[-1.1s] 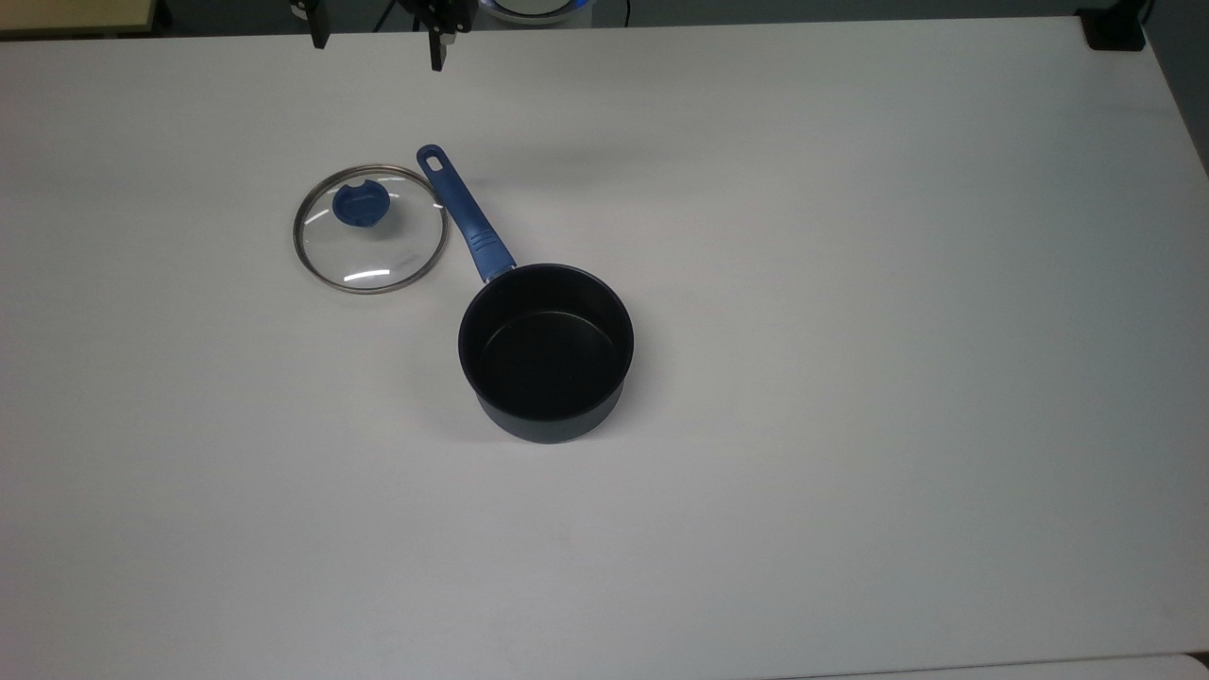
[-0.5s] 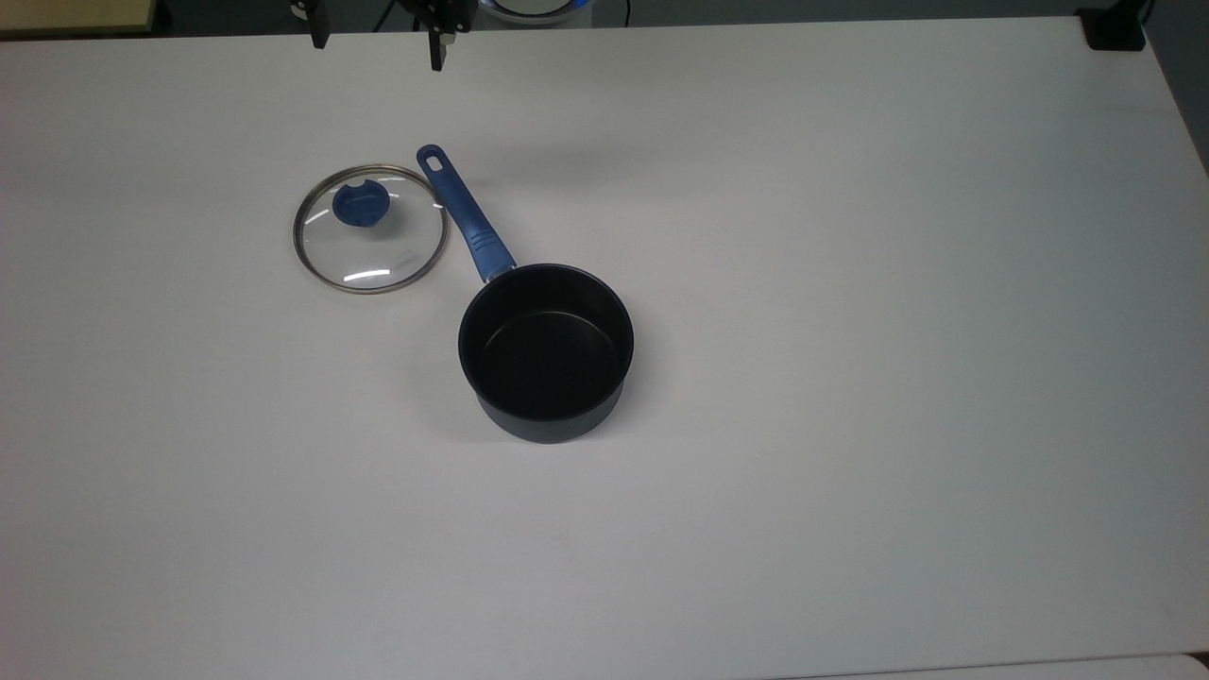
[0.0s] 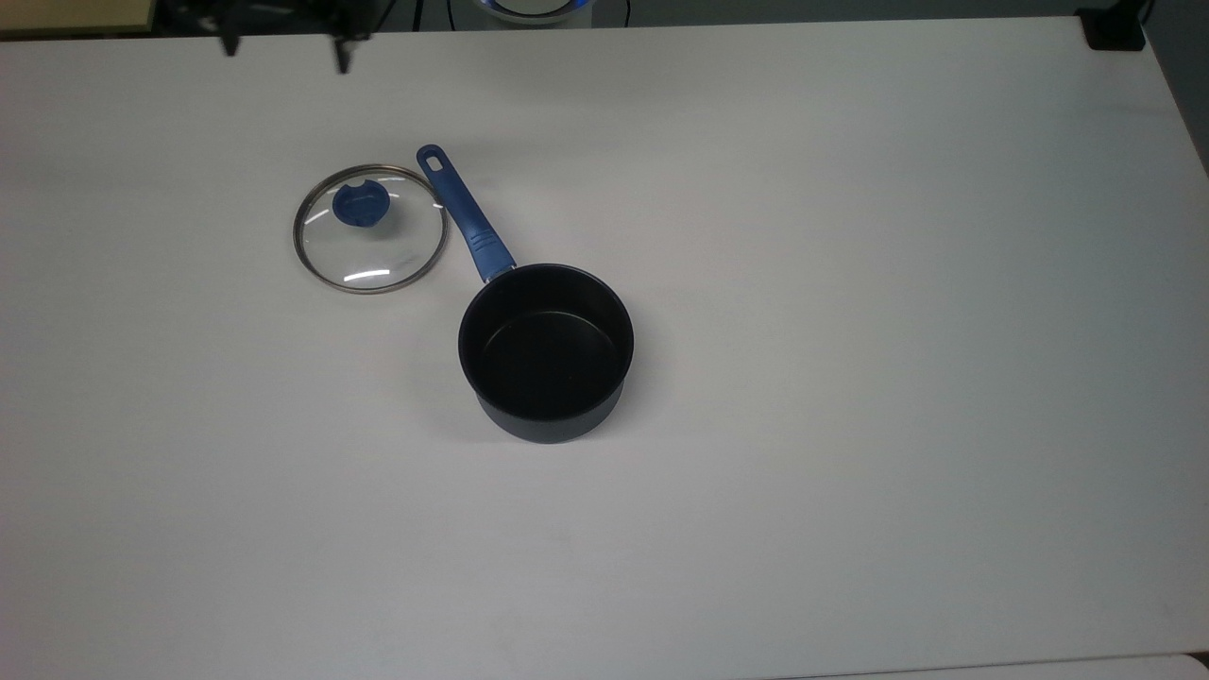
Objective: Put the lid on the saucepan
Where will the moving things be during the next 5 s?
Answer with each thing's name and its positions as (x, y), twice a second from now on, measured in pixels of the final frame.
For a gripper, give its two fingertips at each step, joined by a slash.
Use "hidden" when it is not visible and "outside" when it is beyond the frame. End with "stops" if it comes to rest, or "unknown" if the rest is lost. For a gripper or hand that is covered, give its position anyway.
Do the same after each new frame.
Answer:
glass lid with blue knob: (370, 227) (370, 227) (370, 227) (359, 228) (340, 230) (271, 247) (451, 287) (573, 332) (565, 338) stops
gripper: (242, 58)/(343, 73) (285, 160)/(358, 188) (328, 201)/(400, 224) (342, 216)/(404, 233) (322, 220)/(373, 236) (228, 232)/(282, 254) (406, 251)/(462, 279) (552, 304)/(603, 338) (540, 310)/(590, 345) (519, 299)/(590, 350) (439, 219)/(509, 278)

